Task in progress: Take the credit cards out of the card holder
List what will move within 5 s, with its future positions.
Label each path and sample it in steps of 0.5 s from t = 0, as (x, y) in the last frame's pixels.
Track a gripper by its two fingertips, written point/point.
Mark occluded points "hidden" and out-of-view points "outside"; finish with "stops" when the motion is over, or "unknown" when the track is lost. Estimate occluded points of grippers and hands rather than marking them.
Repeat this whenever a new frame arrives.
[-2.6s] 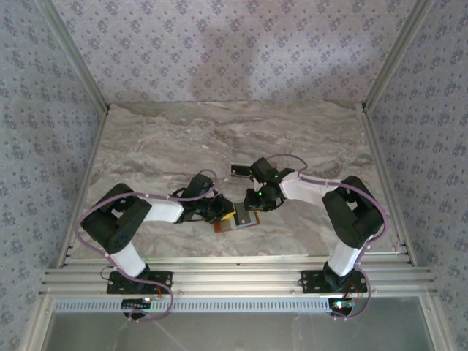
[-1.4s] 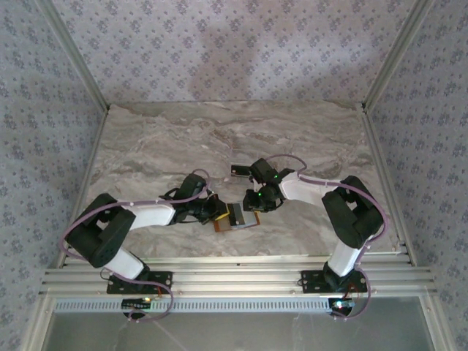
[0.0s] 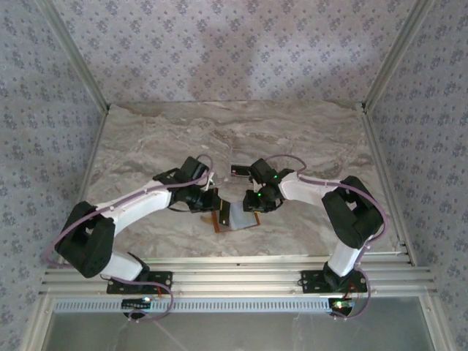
black credit card: (224, 213) (222, 210) (224, 197) (235, 179) (241, 171) (242, 171) (242, 170) (245, 168) (246, 168) (245, 169) (243, 170)
robot's left gripper: (220, 208)/(220, 208) (220, 203)/(220, 203) (224, 195)/(224, 195) (238, 172)/(238, 172) (240, 167)/(240, 167) (243, 164)/(243, 164) (246, 167)/(246, 168) (251, 163)/(251, 164) (251, 163)/(251, 163) (249, 167)/(248, 167) (247, 165)/(247, 171)
robot's right gripper: (247, 210)/(253, 210) (248, 211)/(255, 212) (259, 207)/(265, 207) (280, 201)/(287, 202) (283, 204)/(289, 205) stops

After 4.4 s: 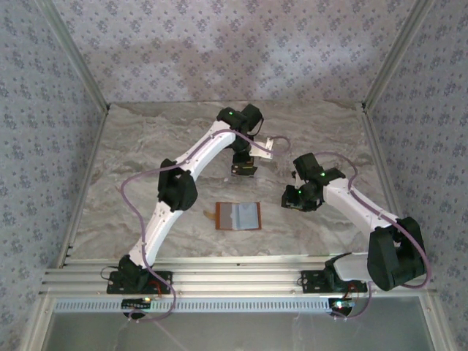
robot's left gripper: (249, 165)/(249, 166) (247, 166)/(247, 171) (248, 161)/(249, 169) (237, 143)/(242, 147) (232, 156)/(238, 155) (236, 188)/(240, 187) (252, 209)/(254, 208) (256, 215)/(259, 213) (254, 217)/(259, 215) (250, 217)/(257, 215) (248, 216)/(251, 215)
robot's right gripper: (285, 205)/(291, 207) (285, 206)/(291, 207) (285, 205)/(291, 207) (281, 205)/(288, 206) (273, 203)/(279, 204) (262, 205)/(268, 206) (261, 206)/(267, 207) (278, 204)/(284, 206) (279, 205)/(285, 208) (279, 205)/(285, 208) (265, 206)/(268, 208)

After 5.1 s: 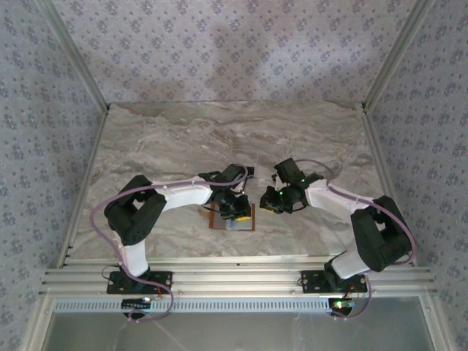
robot's left gripper: (246, 218)/(249, 217) (246, 218)/(248, 217) (247, 218)/(250, 217) (245, 219)/(248, 218) (234, 217)/(241, 217) (226, 216)/(236, 218) (213, 212)/(223, 215) (210, 208)/(218, 207) (237, 209)/(242, 208) (239, 211)/(244, 210) (236, 214)/(241, 213)
robot's right gripper: (262, 207)/(264, 208) (254, 211)/(254, 211) (254, 212)/(254, 212) (254, 212)/(254, 212) (255, 213)/(255, 213) (257, 213)/(257, 213) (259, 214)/(259, 214) (259, 207)/(262, 208) (255, 209)/(261, 210) (254, 214)/(258, 215) (254, 213)/(257, 214)

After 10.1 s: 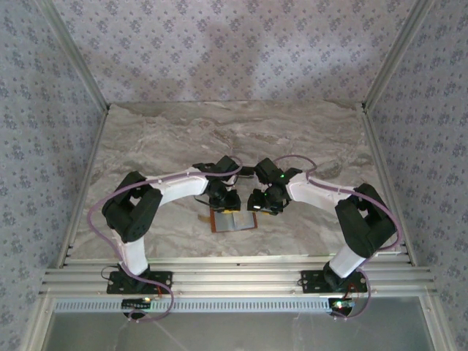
robot's right gripper: (252, 210)/(263, 212) (250, 210)/(259, 211) (248, 210)/(254, 211) stops

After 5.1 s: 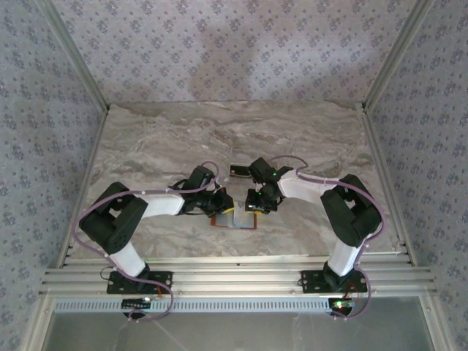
white credit card: (241, 214) (234, 213) (227, 210) (220, 209) (220, 203) (227, 184) (238, 163) (242, 164) stops
robot's left gripper: (234, 207)/(235, 207) (229, 206)/(229, 206) (224, 201)/(224, 201) (223, 201)/(224, 201) (222, 199)/(222, 200) (234, 176)/(234, 177) (243, 158)/(243, 159) (246, 158)/(246, 159) (248, 160)/(248, 160) (251, 154)/(250, 159) (251, 152)/(251, 158)
robot's right gripper: (249, 211)/(255, 212) (249, 211)/(255, 212) (251, 212)/(258, 213) (258, 208)/(264, 210) (266, 204)/(271, 205) (272, 202)/(278, 204) (276, 204)/(282, 205) stops

